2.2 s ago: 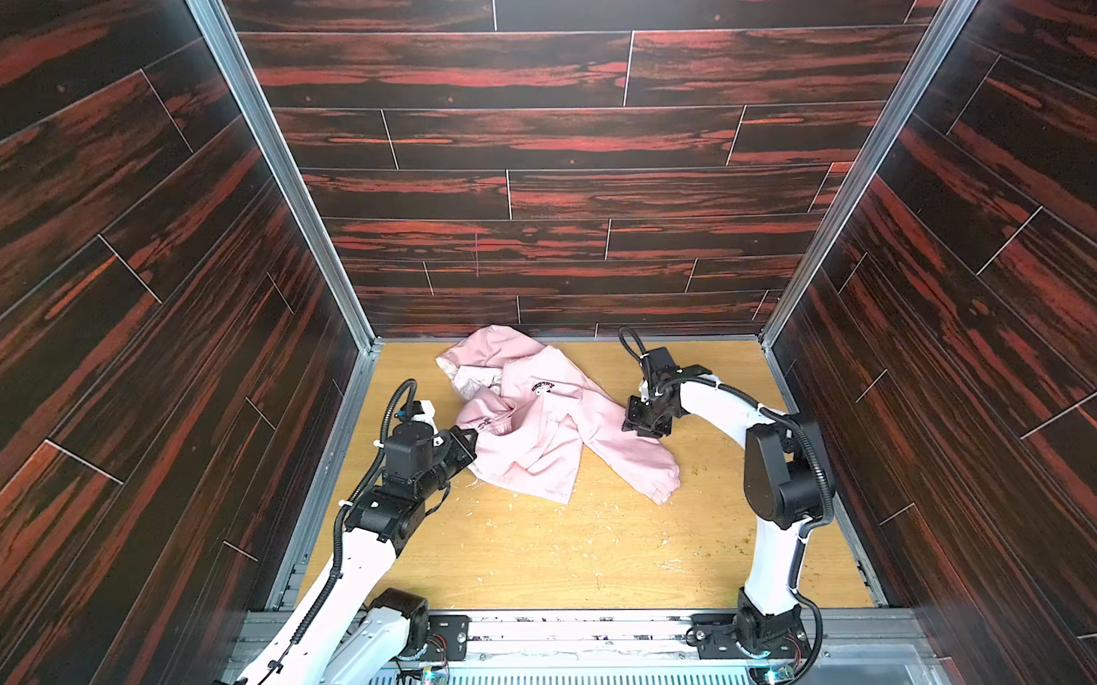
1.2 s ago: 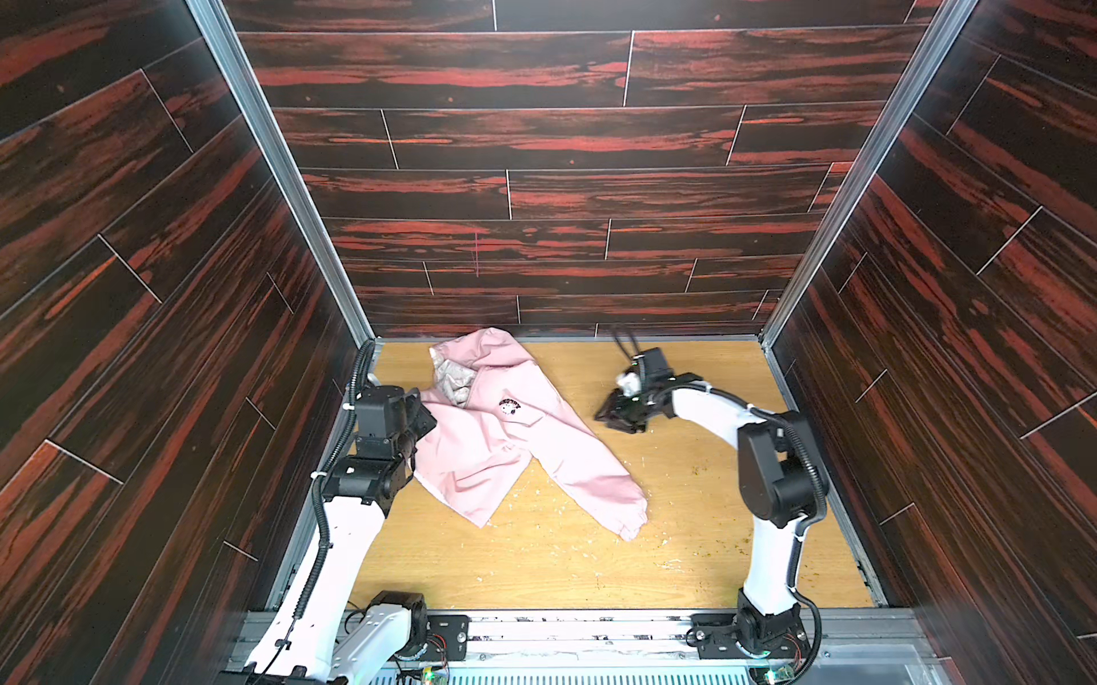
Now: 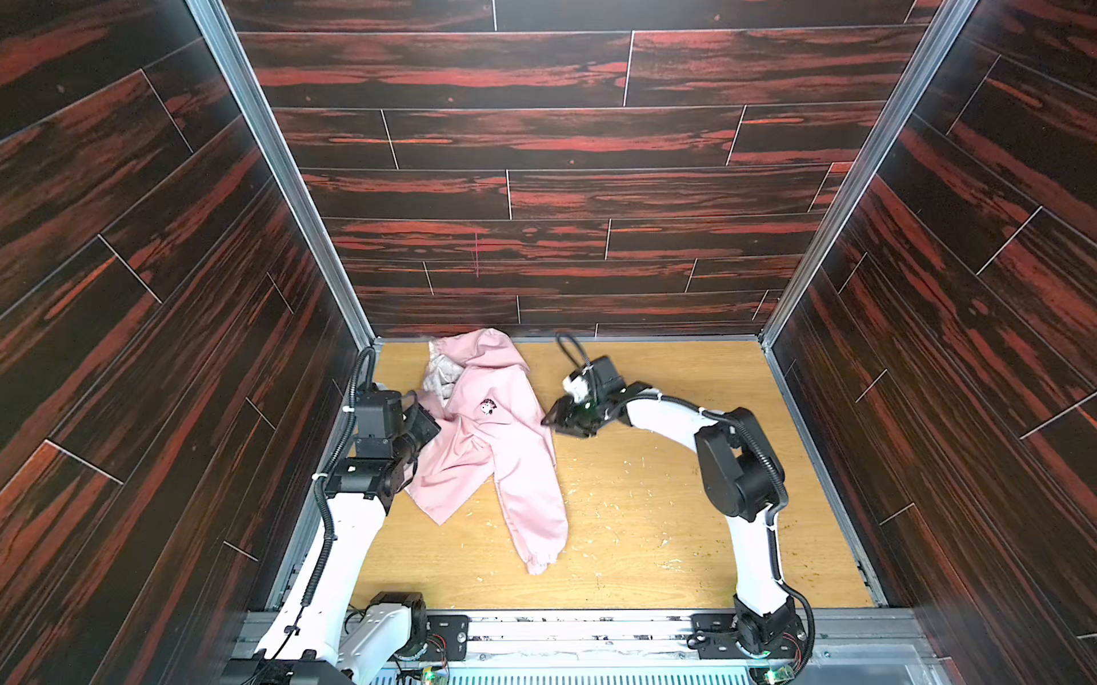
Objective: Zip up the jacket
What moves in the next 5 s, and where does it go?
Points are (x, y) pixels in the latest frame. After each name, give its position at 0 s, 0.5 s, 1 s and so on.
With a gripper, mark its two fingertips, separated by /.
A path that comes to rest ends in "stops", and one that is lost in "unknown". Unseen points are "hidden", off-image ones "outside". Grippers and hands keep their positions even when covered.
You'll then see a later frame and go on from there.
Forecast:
pink jacket: (490, 442) (490, 442) (490, 442) (500, 442) (545, 443) (596, 449) (593, 461) (598, 461) (598, 460) (596, 450) (589, 435)
robot's left gripper: (425, 418)/(427, 416) (434, 434)/(435, 433) (436, 443)/(437, 442) (438, 444)/(439, 443) (451, 408)/(452, 407) (512, 381)/(513, 380) (502, 388)/(503, 387) (502, 395)/(503, 394) (502, 398)/(504, 397) (499, 400)/(501, 400) (493, 410)/(495, 409)
robot's right gripper: (541, 424)/(555, 431) (511, 353)/(523, 360) (516, 367)/(524, 375) (522, 374)/(523, 374) (623, 377)/(623, 377) (678, 443)/(679, 443) (661, 449)/(677, 457) (590, 506)/(605, 503) (583, 580)/(596, 570) (542, 549)/(555, 540) (536, 480)/(549, 476)

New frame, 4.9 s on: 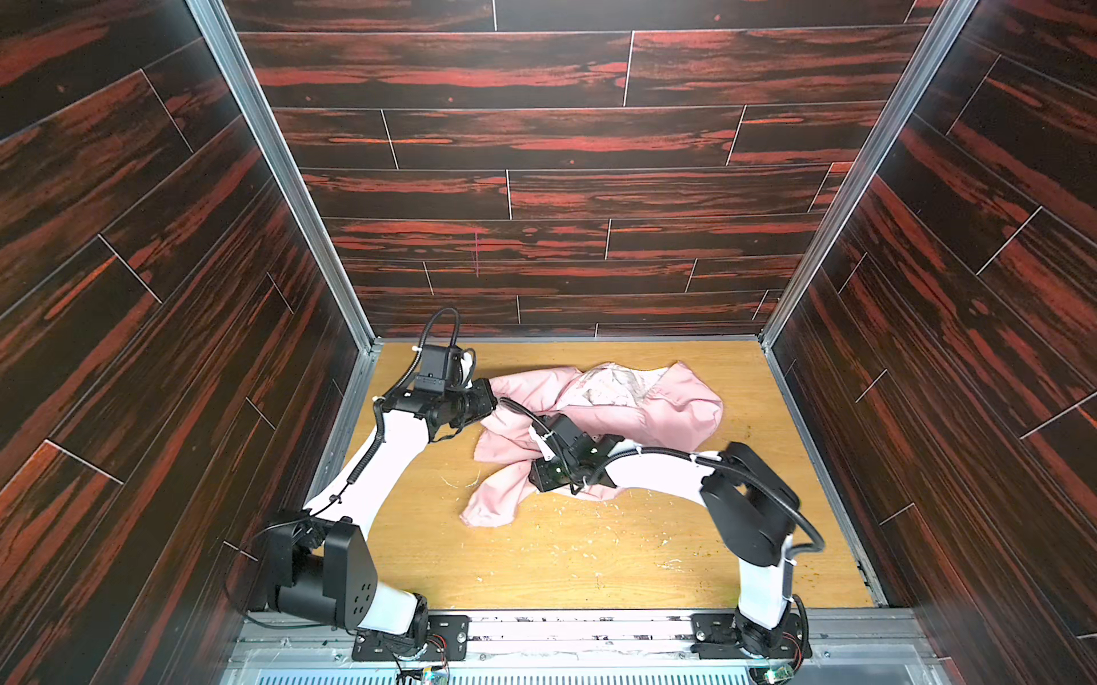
pink jacket: (593, 430) (574, 454) (576, 454) (576, 455) (576, 456) (576, 456) (576, 456) (574, 464) (573, 472) stops
robot's left gripper: (494, 402)/(496, 402) (491, 442)/(493, 441) (491, 443)/(492, 442) (490, 445)/(491, 445) (489, 446)/(491, 446) (489, 446)/(491, 446) (489, 446)/(490, 446) (475, 443)/(476, 442) stops
robot's right gripper: (530, 480)/(542, 475) (577, 368)/(598, 369) (594, 353)/(613, 360) (595, 364)/(607, 370) (594, 363)/(603, 368) (597, 373)/(609, 378) (599, 375)/(600, 375) (619, 384)/(620, 384) (633, 433)/(643, 442) (636, 375)/(648, 384) (618, 414)/(629, 420)

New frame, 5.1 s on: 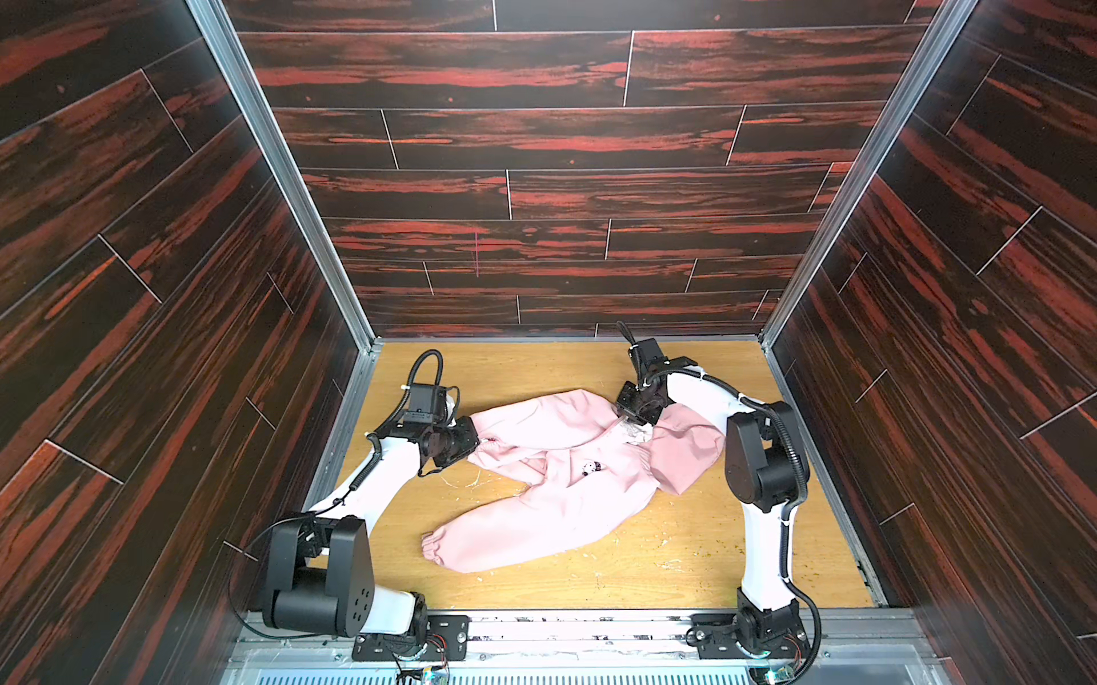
robot's left gripper: (477, 443)/(478, 442) (477, 442)/(478, 441) (477, 438)/(479, 437) (475, 429)/(476, 428) (475, 429)/(476, 428) (475, 428)/(476, 427) (475, 428)/(476, 427) (474, 428)/(476, 427) (485, 414)/(486, 413) (497, 408)/(498, 407) (499, 411)/(500, 410)
robot's right gripper: (620, 414)/(628, 420) (627, 418)/(627, 418) (648, 367)/(648, 367) (647, 434)/(648, 435) (653, 430)/(661, 439) (649, 400)/(658, 410) (649, 417)/(657, 426) (652, 410)/(653, 411) (673, 393)/(673, 393) (670, 380)/(682, 392) (535, 385)/(551, 388)

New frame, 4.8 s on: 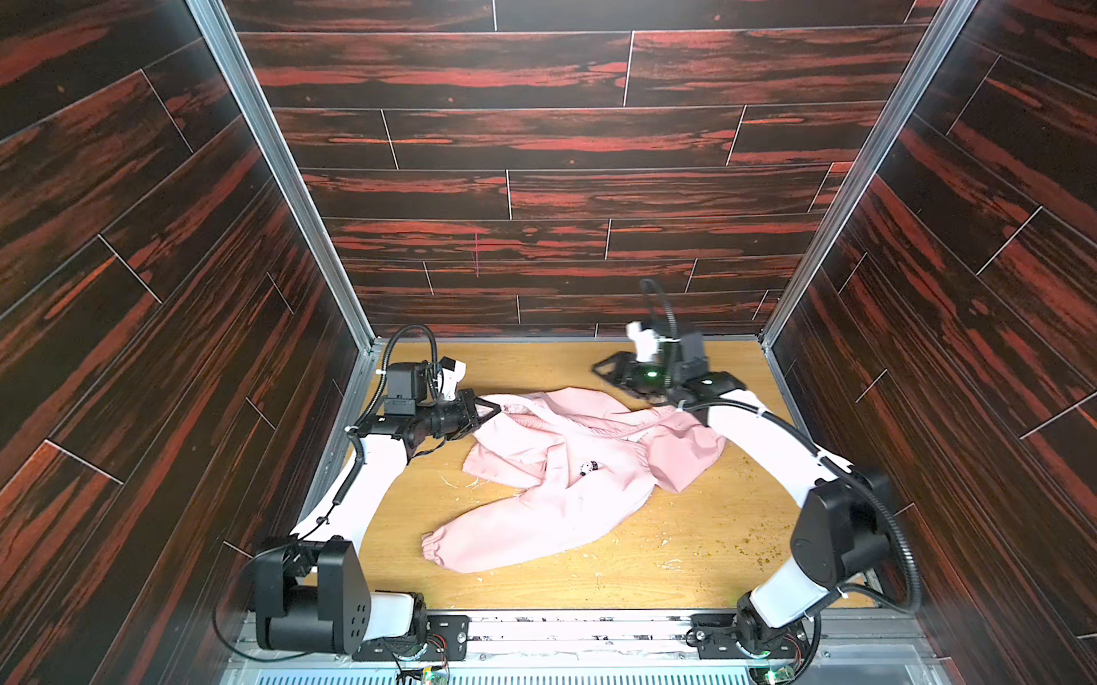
robot's left gripper: (498, 409)/(499, 409) (499, 412)/(500, 411) (502, 412)/(503, 411) (498, 417)/(506, 410) (499, 417)/(509, 409) (507, 407)/(508, 406) (513, 412)/(513, 411) (515, 424)/(516, 424) (517, 424)/(517, 423) (517, 410)/(518, 409) (518, 407)/(518, 406)
robot's right gripper: (593, 369)/(605, 376) (529, 404)/(552, 400) (528, 420)/(550, 408) (538, 410)/(539, 410) (533, 410)/(534, 409) (532, 411)/(534, 410) (544, 402)/(560, 401) (529, 415)/(541, 421) (521, 411)/(531, 423) (517, 401)/(525, 415) (524, 396)/(528, 407)

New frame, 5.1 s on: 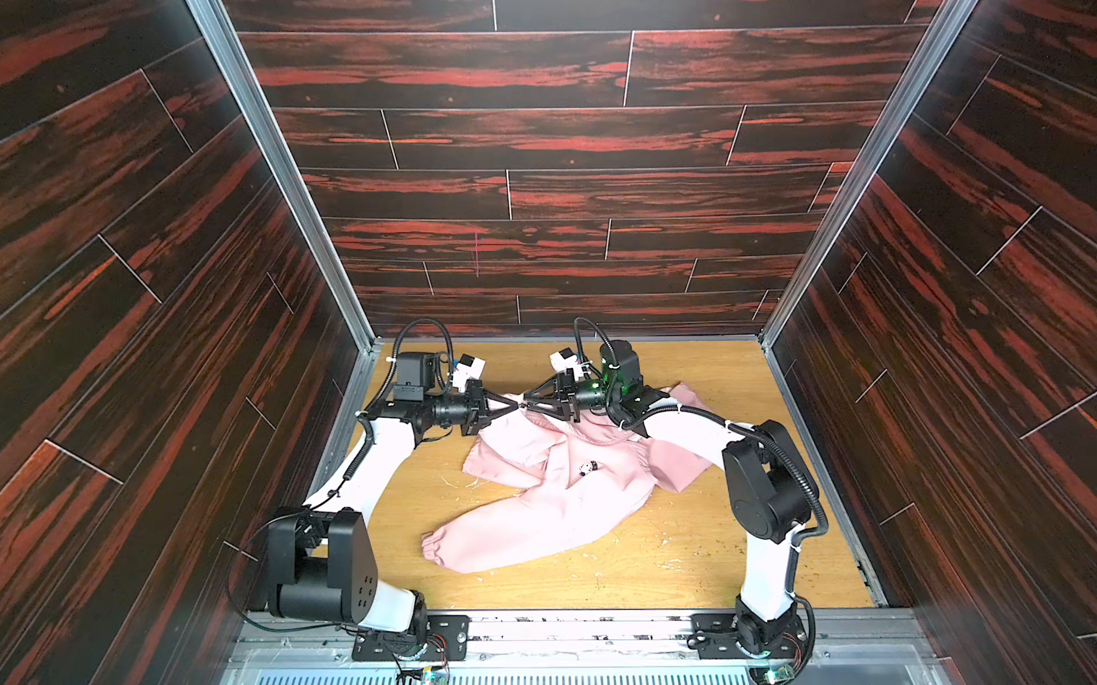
robot's left gripper: (518, 407)/(518, 406) (518, 407)/(518, 406) (518, 407)/(518, 406) (518, 407)/(518, 406) (518, 407)/(518, 406) (518, 406)/(518, 405) (516, 407)/(517, 404) (511, 406)/(511, 405) (499, 400)/(500, 399) (493, 401)/(494, 400) (484, 405)/(485, 404)
robot's right gripper: (525, 397)/(528, 406) (528, 403)/(529, 405) (529, 400)/(530, 402) (529, 399)/(530, 402) (528, 397)/(529, 400) (529, 400)/(529, 401) (531, 402)/(531, 402) (537, 397)/(537, 397) (546, 396)/(547, 396) (560, 394)/(560, 394) (574, 395)/(575, 395)

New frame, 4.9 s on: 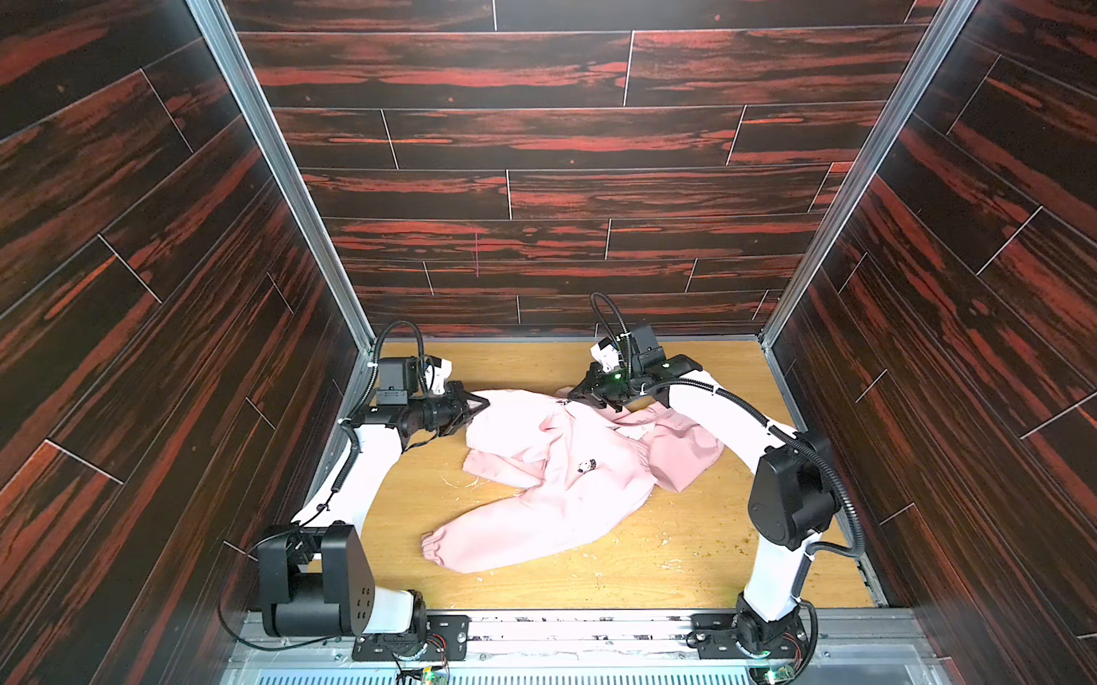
pink jacket: (576, 469) (574, 469) (573, 468) (567, 468) (559, 468) (554, 470) (552, 471) (552, 471) (553, 413) (558, 369) (566, 398)
robot's left gripper: (487, 404)/(487, 403) (477, 407)/(478, 406) (470, 408)/(471, 407) (458, 409)/(459, 408) (436, 416)/(438, 415) (428, 420)/(429, 419) (427, 420)/(428, 419) (428, 420)/(429, 419) (434, 360)/(435, 359) (435, 292)/(436, 291) (447, 435)/(453, 431)
robot's right gripper: (570, 396)/(570, 396) (590, 391)/(590, 392) (614, 384)/(614, 384) (640, 390)/(641, 390) (643, 392)/(643, 392) (644, 392)/(645, 392) (649, 394)/(650, 395) (656, 398)/(656, 399) (669, 342)/(669, 342) (700, 276)/(700, 277) (674, 435)/(675, 435)

